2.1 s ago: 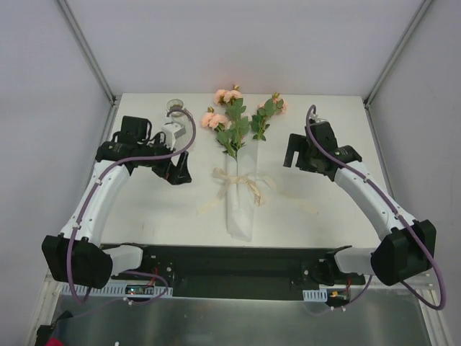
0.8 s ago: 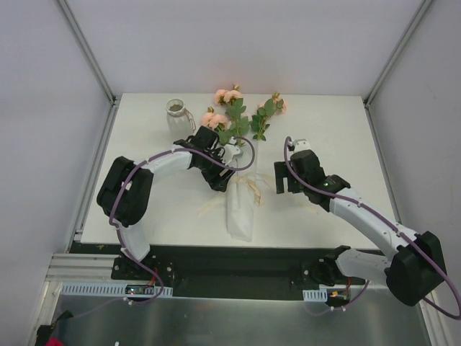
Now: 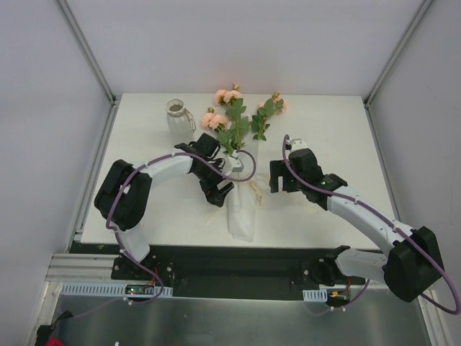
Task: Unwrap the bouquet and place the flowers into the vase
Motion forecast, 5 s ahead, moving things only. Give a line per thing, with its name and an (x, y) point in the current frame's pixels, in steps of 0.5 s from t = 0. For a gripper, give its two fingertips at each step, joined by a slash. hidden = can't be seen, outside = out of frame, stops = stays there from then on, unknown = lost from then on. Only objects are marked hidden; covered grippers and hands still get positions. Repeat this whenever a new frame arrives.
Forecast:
cream ribbon: (246, 189) (246, 189) (246, 188) (244, 186) (240, 184) (238, 184) (237, 183) (236, 182) (234, 182) (232, 182) (230, 182)
white wrapping paper: (243, 191) (243, 191) (243, 191) (242, 191) (241, 191) (241, 191) (241, 191) (241, 191) (246, 190) (262, 187) (277, 185)
peach rose stem: (235, 132) (235, 132) (235, 132) (235, 132) (235, 132) (235, 132) (235, 132) (235, 132) (236, 132) (241, 133) (246, 133)
peach rose stem: (261, 133) (261, 133) (261, 133) (261, 133) (261, 133) (261, 133) (261, 133) (261, 133) (262, 133) (266, 132) (270, 131)
peach rose stem: (226, 143) (226, 143) (226, 143) (226, 143) (226, 143) (226, 143) (226, 143) (226, 143) (228, 143) (232, 144) (237, 145)
pale pink rose stem: (240, 149) (240, 149) (240, 149) (240, 149) (240, 149) (240, 149) (240, 149) (240, 149) (242, 149) (247, 150) (252, 150)
robot's left gripper: (216, 189)/(222, 205) (218, 189)/(224, 205) (224, 188)/(228, 197) (222, 189)/(222, 189) (220, 177)/(221, 177) (220, 178)/(220, 178) (219, 178)/(219, 179) (216, 181)/(216, 181) (215, 182)/(215, 182) (187, 166)/(187, 166) (164, 173)/(165, 174)
robot's right gripper: (270, 183)/(293, 180) (269, 182)/(291, 179) (268, 179)/(290, 177) (267, 185)/(289, 182) (265, 184)/(285, 175) (255, 187)/(265, 180) (257, 178)/(274, 174) (254, 178)/(268, 186) (254, 172)/(258, 177) (281, 158)/(281, 158) (286, 167)/(296, 174)

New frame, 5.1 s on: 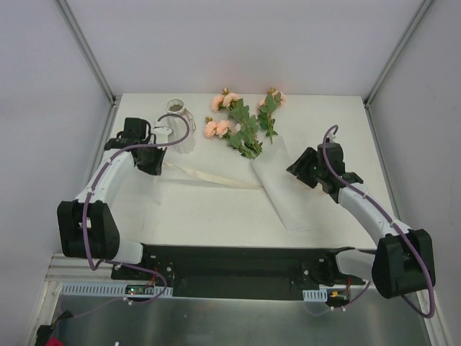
white wrapping paper: (282, 184) (282, 184) (278, 184) (262, 185) (256, 185) (256, 185) (256, 185) (256, 184) (262, 184) (267, 183) (267, 183)
robot's left gripper: (159, 172)/(160, 173) (133, 166)/(156, 172) (144, 167)/(164, 176) stops
robot's right gripper: (288, 169)/(298, 176) (283, 181)/(302, 184) (287, 196)/(305, 199) (259, 196)/(274, 198) (256, 216)/(275, 204) (264, 227)/(274, 209) (260, 238)/(264, 218) (259, 228)/(263, 209) (247, 215)/(254, 201) (263, 186)/(285, 181) (258, 214)/(278, 201)

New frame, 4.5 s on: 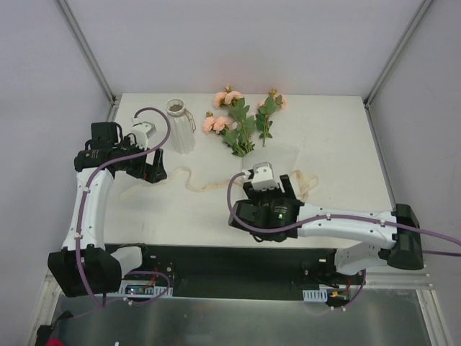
white wrapping paper: (267, 182) (267, 183) (268, 184) (269, 180) (276, 185) (268, 189) (261, 191) stops
robot's left gripper: (145, 166)/(166, 175) (145, 164)/(166, 173) (145, 165)/(166, 174) (145, 164)/(166, 173) (145, 161)/(166, 171) (145, 161)/(166, 171) (175, 170)/(191, 186) (234, 173)/(243, 188) (244, 183)/(250, 192) (246, 188)/(246, 188) (246, 181)/(246, 182)
robot's right gripper: (265, 186)/(287, 181) (257, 215)/(276, 201) (253, 202)/(266, 188) (253, 176)/(274, 171) (286, 170)/(312, 177) (261, 170)/(284, 173) (246, 162)/(268, 163) (283, 151)/(303, 158) (301, 140)/(320, 149) (299, 137)/(315, 145) (302, 131)/(318, 139)

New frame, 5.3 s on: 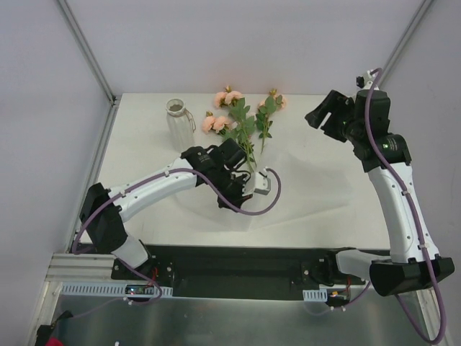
white wrapping paper: (263, 192) (261, 197) (260, 203) (260, 201) (261, 193) (261, 193) (261, 193) (261, 193) (261, 193) (267, 194) (267, 209)
robot's left gripper: (239, 210)/(239, 210) (226, 225)/(225, 227) (208, 234)/(206, 237) (209, 159)/(209, 161) (232, 147)/(239, 163) (242, 160)/(249, 175) (241, 166)/(249, 177) (246, 171)/(250, 176) (245, 174)/(245, 175) (243, 192)/(243, 193) (232, 228)/(231, 229)
robot's right gripper: (308, 116)/(325, 125) (300, 118)/(317, 125) (269, 154)/(282, 155) (263, 212)/(275, 212) (274, 198)/(287, 198) (292, 181)/(305, 183) (288, 177)/(299, 179) (285, 174)/(293, 175) (282, 170)/(289, 171) (298, 143)/(305, 145) (283, 153)/(288, 154)

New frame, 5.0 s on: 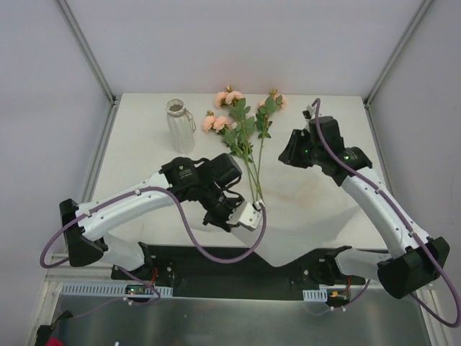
white wrapping paper: (267, 210) (261, 235) (263, 234) stops
peach rose stem: (243, 133) (243, 133) (243, 133) (243, 133) (243, 133) (244, 132) (241, 88) (215, 19) (195, 6) (185, 21) (171, 38)
robot's left gripper: (231, 231)/(230, 231) (227, 227)/(207, 255) (190, 152)/(199, 180) (151, 142)/(171, 153) (142, 144)/(164, 152) (140, 149)/(162, 154) (137, 149)/(160, 155) (115, 148)/(139, 146) (120, 150)/(143, 149) stops
robot's right gripper: (280, 158)/(284, 159) (264, 204)/(275, 203) (236, 120)/(248, 119) (248, 143)/(256, 142) (247, 149)/(253, 147) (251, 148)/(251, 148) (250, 118)/(250, 118) (210, 31)/(210, 31) (186, 32)/(186, 32) (179, 49)/(180, 49) (169, 87)/(174, 84)

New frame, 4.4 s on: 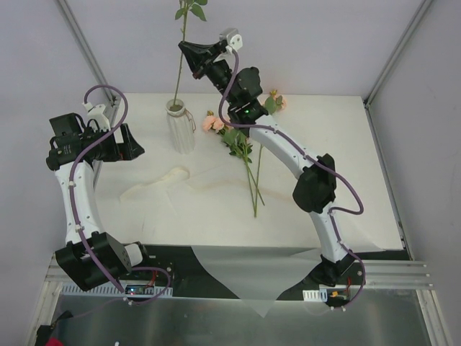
peach rose stem: (187, 18) (173, 36) (160, 54) (160, 56) (164, 54) (167, 54) stops
peach rose stem: (265, 133) (265, 133) (265, 133) (265, 133) (265, 133) (264, 133) (263, 133) (264, 133) (264, 133) (267, 134) (230, 75)
robot's right gripper: (180, 44)/(181, 43) (172, 82)/(172, 82) (187, 128)/(200, 118) (248, 121)/(265, 122) (263, 148)/(273, 147) (261, 151)/(271, 151) (257, 149)/(270, 149) (256, 147)/(266, 147) (261, 145)/(265, 145) (264, 144)/(264, 144) (241, 83)/(241, 83)

